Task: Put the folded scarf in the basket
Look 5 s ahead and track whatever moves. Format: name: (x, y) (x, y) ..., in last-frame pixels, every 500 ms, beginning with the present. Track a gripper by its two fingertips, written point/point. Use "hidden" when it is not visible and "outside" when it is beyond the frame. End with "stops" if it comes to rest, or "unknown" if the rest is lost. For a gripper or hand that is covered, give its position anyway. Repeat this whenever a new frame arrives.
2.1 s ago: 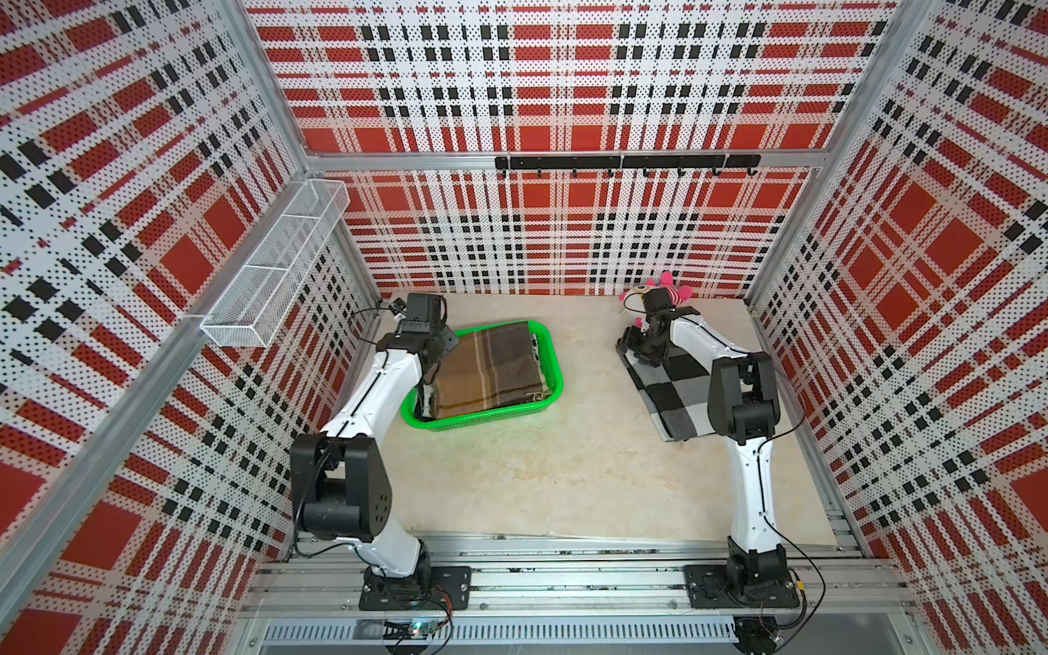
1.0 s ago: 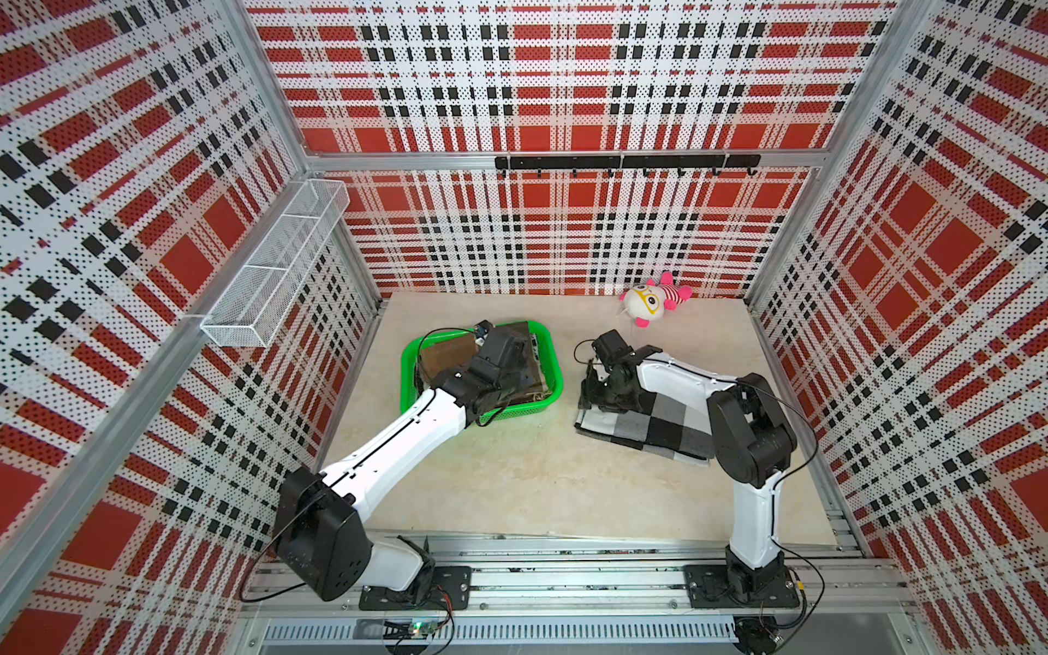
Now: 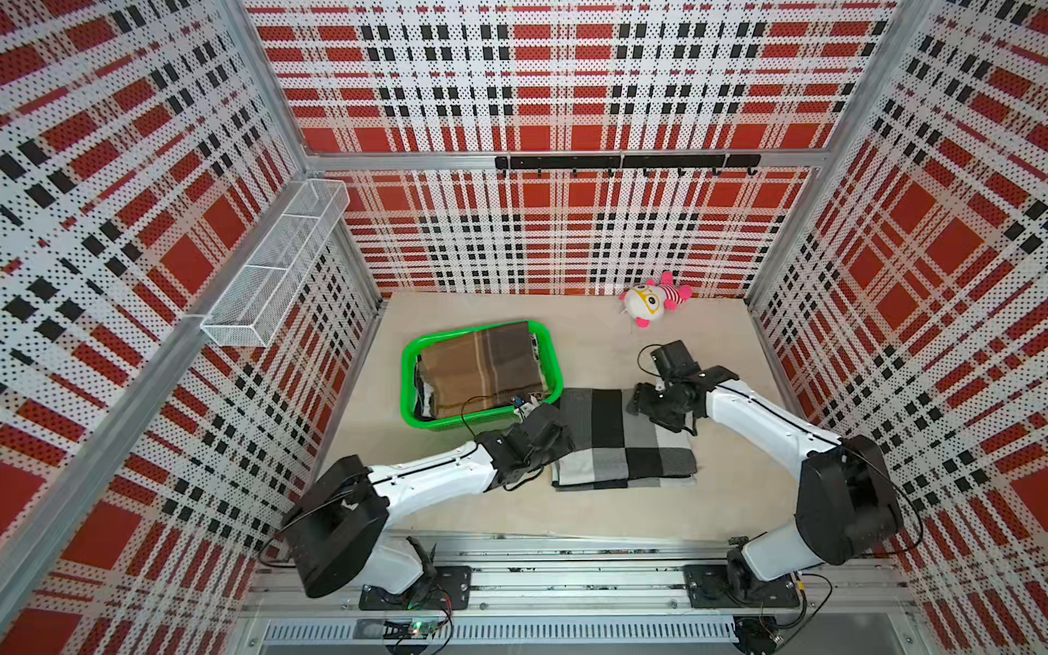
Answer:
robot's left gripper: (549, 447)/(572, 434) (556, 453)/(580, 442) (552, 441)/(579, 431) (550, 444)/(578, 436) (554, 444)/(582, 436) (556, 443)/(585, 435) (551, 446)/(580, 438) (536, 449)/(572, 436) (551, 449)/(582, 438) (552, 450)/(592, 438) (531, 466)/(567, 450)
robot's right gripper: (626, 410)/(653, 422) (669, 408)/(697, 426) (661, 425)/(687, 441) (654, 426)/(679, 441) (654, 426)/(680, 441) (656, 426)/(681, 441) (656, 426)/(681, 441) (656, 426)/(682, 442) (658, 426)/(684, 442) stops

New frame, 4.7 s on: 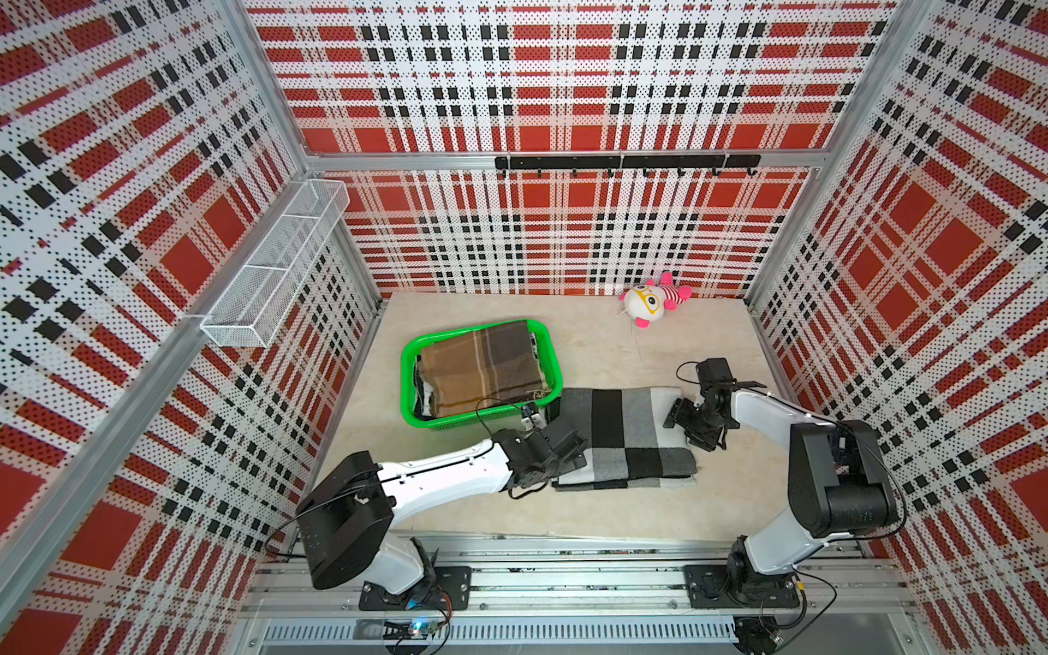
black and white checkered scarf: (622, 437) (622, 437) (624, 437) (628, 434) (654, 422) (618, 378) (530, 344) (481, 373) stops
robot's left gripper: (537, 467)/(576, 451) (541, 465)/(574, 450) (567, 454)/(586, 445) (582, 448)/(584, 447) (614, 420)/(617, 420) (585, 376)/(588, 375) (480, 345)/(483, 343) (419, 377)/(422, 374) (424, 386)/(426, 384) (423, 394)/(433, 385) (404, 369)/(421, 351)
robot's right gripper: (666, 426)/(691, 442) (666, 426)/(691, 442) (667, 426)/(690, 441) (672, 429)/(673, 430) (694, 412)/(696, 414) (665, 348)/(667, 350) (575, 315)/(577, 316) (525, 337)/(527, 338) (526, 341)/(528, 342) (529, 337)/(531, 338) (540, 336)/(558, 343)

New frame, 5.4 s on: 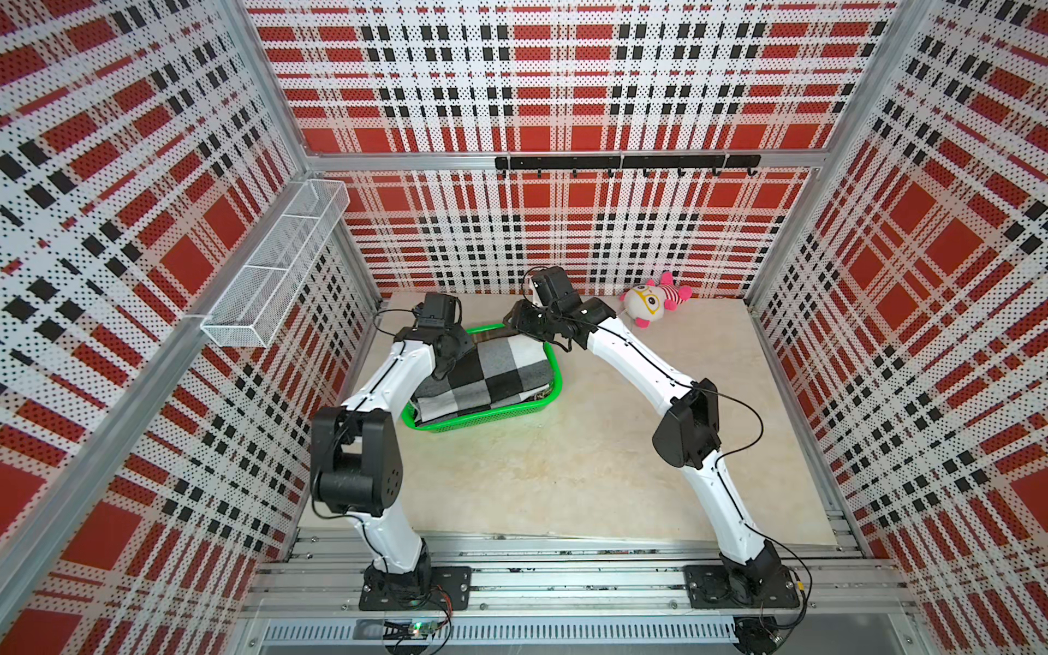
black and white checkered scarf: (483, 378) (483, 380) (483, 380) (483, 380) (484, 380) (493, 386) (514, 415) (516, 429) stops
green plastic basket: (481, 375) (481, 375) (481, 375) (481, 375) (482, 375) (491, 382) (513, 407) (518, 421) stops
brown striped scarf: (481, 368) (481, 368) (481, 368) (481, 368) (482, 369) (491, 377) (513, 401) (518, 414) stops
robot's left gripper: (452, 355)/(467, 343) (465, 373)/(481, 362) (437, 360)/(455, 346) (416, 366)/(436, 353) (435, 345)/(456, 335) (472, 393)/(491, 382) (487, 424)/(506, 411) (463, 381)/(483, 367) (456, 403)/(478, 391) (460, 410)/(473, 403) (454, 404)/(474, 390)
robot's right gripper: (506, 320)/(520, 325) (516, 357)/(530, 362) (521, 341)/(538, 346) (521, 335)/(536, 338) (518, 341)/(535, 341) (532, 359)/(551, 359) (557, 407)/(578, 408) (558, 379)/(581, 379) (553, 400)/(574, 398) (561, 400)/(565, 399) (565, 400)/(567, 400)

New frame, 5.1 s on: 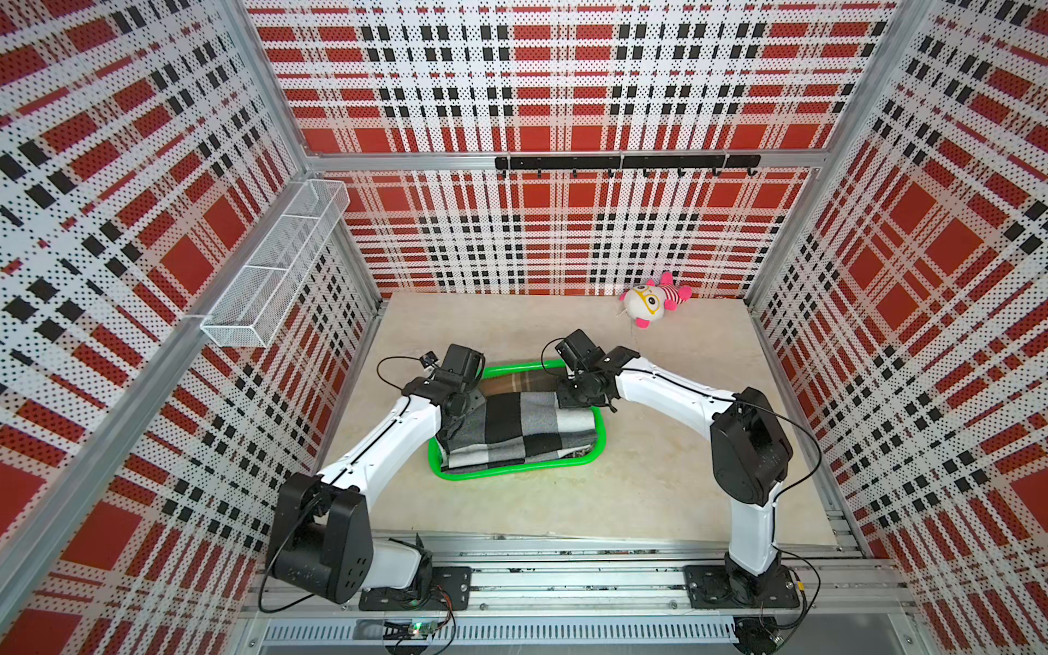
black and white checkered scarf: (518, 429) (519, 430) (519, 423) (517, 416) (515, 414) (516, 413) (537, 411) (563, 408) stops
green plastic basket: (518, 421) (519, 421) (519, 421) (519, 421) (519, 421) (520, 421) (542, 419) (568, 416) stops
robot's left gripper: (451, 410)/(472, 396) (461, 423)/(467, 418) (462, 394)/(462, 394) (449, 382)/(450, 381) (426, 379)/(446, 363) (374, 418)/(392, 395) (444, 418)/(455, 406) (426, 380)/(459, 355) (379, 398)/(418, 376) (393, 399)/(433, 384) (390, 392)/(431, 377)
robot's right gripper: (566, 399)/(567, 399) (566, 400)/(568, 400) (569, 386)/(571, 386) (560, 356)/(562, 356) (562, 362)/(586, 365) (655, 360)/(693, 376) (696, 358)/(732, 380) (704, 357)/(743, 373) (695, 383)/(737, 392) stops

